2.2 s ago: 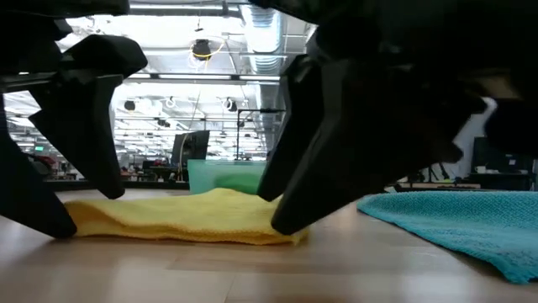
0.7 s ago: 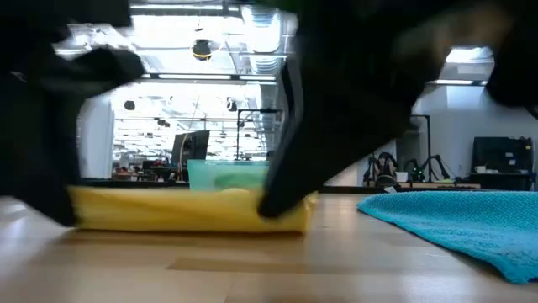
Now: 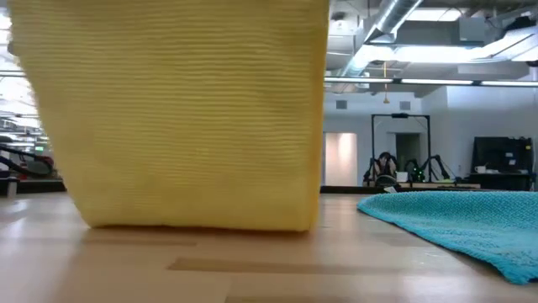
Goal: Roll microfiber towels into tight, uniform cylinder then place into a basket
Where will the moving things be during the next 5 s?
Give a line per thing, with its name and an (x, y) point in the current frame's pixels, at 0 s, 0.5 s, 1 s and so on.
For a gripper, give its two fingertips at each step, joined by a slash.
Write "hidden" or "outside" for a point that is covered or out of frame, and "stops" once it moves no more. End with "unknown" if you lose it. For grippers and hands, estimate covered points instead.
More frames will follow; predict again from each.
yellow microfiber towel: (185, 122) (219, 171) (229, 192) (203, 199) (201, 199) stops
robot's left gripper: outside (163, 93)/(163, 93) (187, 151)/(187, 151) (186, 172)/(186, 174) (188, 166)/(178, 185) (181, 120)/(167, 140) (106, 58)/(79, 78) (73, 112)/(43, 140) outside (80, 49)/(18, 30) (131, 134)/(91, 131)
robot's right gripper: outside (303, 112)/(303, 111) (309, 173)/(309, 172) (312, 191)/(312, 182) (315, 197)/(315, 179) (360, 149)/(354, 139) (325, 88)/(316, 84) (236, 120)/(235, 110) (218, 140)/(219, 127) (206, 140)/(211, 127) (199, 179)/(210, 163)

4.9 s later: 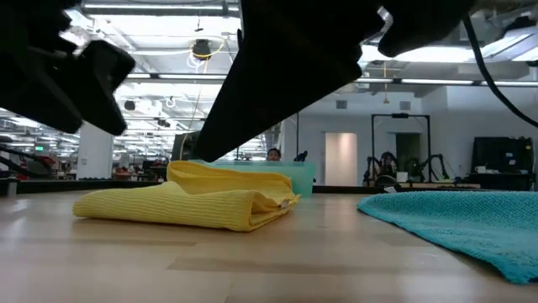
yellow microfiber towel: (197, 199) (200, 200) (203, 201) (145, 205) (118, 204) (116, 201) (113, 202) (114, 200) (112, 199) (112, 199) (106, 205)
robot's left gripper: (124, 127)/(82, 125) (131, 180)/(92, 187) (134, 229)/(110, 241) (60, 242)/(43, 241) outside outside outside outside outside stops
robot's right gripper: (197, 150)/(207, 140) (221, 236)/(228, 207) (224, 237)/(229, 212) (234, 229)/(235, 226) (211, 168)/(212, 166) (191, 160)/(192, 160) (162, 153)/(168, 157) (216, 136)/(217, 139) (194, 28)/(186, 30) (124, 125)/(120, 121) (137, 164)/(138, 163)

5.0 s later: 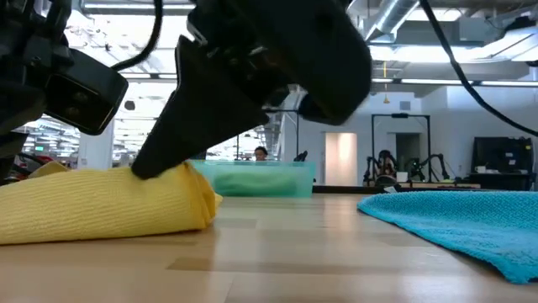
yellow microfiber towel: (106, 205) (99, 211) (101, 211) (101, 211) (100, 209) (99, 208) (99, 207) (99, 207) (106, 208) (119, 209) (117, 209)
robot's left gripper: outside outside outside outside outside outside outside outside (18, 199)/outside (41, 230)/(12, 250) outside
robot's right gripper: (137, 164)/(138, 163) (160, 214)/(160, 212) (171, 220)/(171, 217) (172, 222)/(172, 219) (176, 223)/(177, 221) (176, 224)/(176, 221) (176, 224)/(176, 220) (176, 224)/(177, 221) (176, 227)/(177, 223) (177, 229)/(177, 226) (186, 236)/(185, 232)

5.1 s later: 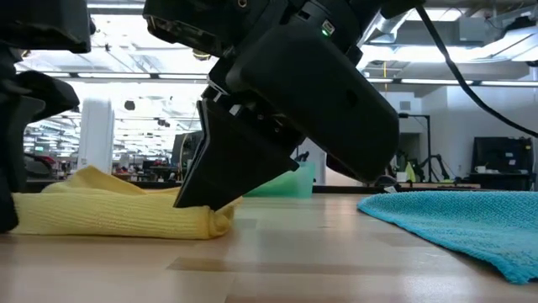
yellow microfiber towel: (116, 210) (105, 215) (89, 220) (89, 222) (90, 223) (91, 221) (87, 217) (86, 215) (93, 222) (101, 232) (105, 235)
robot's right gripper: (185, 236)/(184, 228) (251, 172)/(235, 164) (203, 92)/(190, 82) (140, 136)/(134, 128) (170, 230)/(162, 213) (170, 247)/(161, 223) (169, 240)/(166, 211) (154, 222)/(156, 215) (162, 235)/(163, 235) (163, 235)/(164, 237) (168, 229)/(171, 232)

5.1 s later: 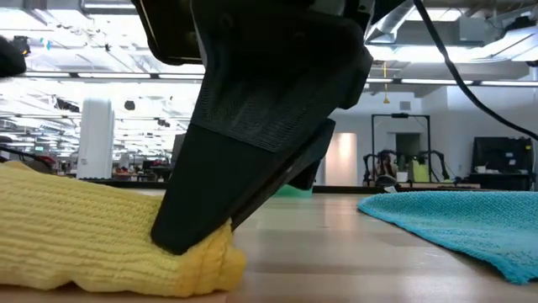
yellow microfiber towel: (106, 235) (103, 231) (107, 230) (123, 224) (135, 206) (137, 202) (136, 202) (132, 203) (127, 207) (118, 212) (114, 217)
robot's right gripper: (168, 226)/(171, 230) (165, 221)/(167, 224) (164, 221)/(166, 224) (159, 218)/(165, 224) (193, 128)/(199, 143) (206, 139)/(211, 151) (269, 91)/(268, 118) (262, 13)/(222, 30) (200, 183)/(170, 155) (200, 254)/(182, 222) (209, 262)/(199, 238)

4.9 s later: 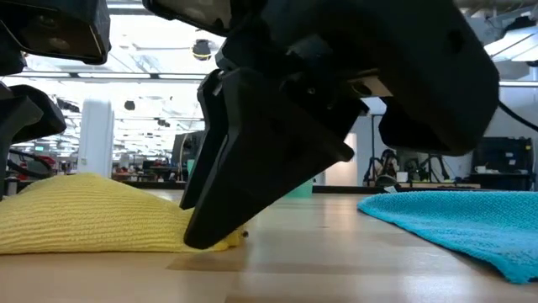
yellow microfiber towel: (114, 217) (115, 216) (113, 211) (115, 212) (115, 211) (117, 212) (119, 216) (123, 221) (130, 228) (135, 217) (139, 205)
robot's left gripper: outside outside outside outside (13, 196)/outside (37, 201)/outside (14, 253)/outside outside outside outside outside
robot's right gripper: (211, 264)/(197, 236) (204, 250)/(204, 248) (206, 255)/(206, 253) (204, 254)/(204, 251) (208, 259)/(207, 256) (213, 263)/(212, 261) (215, 265)/(214, 263) outside/(242, 300) outside outside (377, 126)/(319, 135)

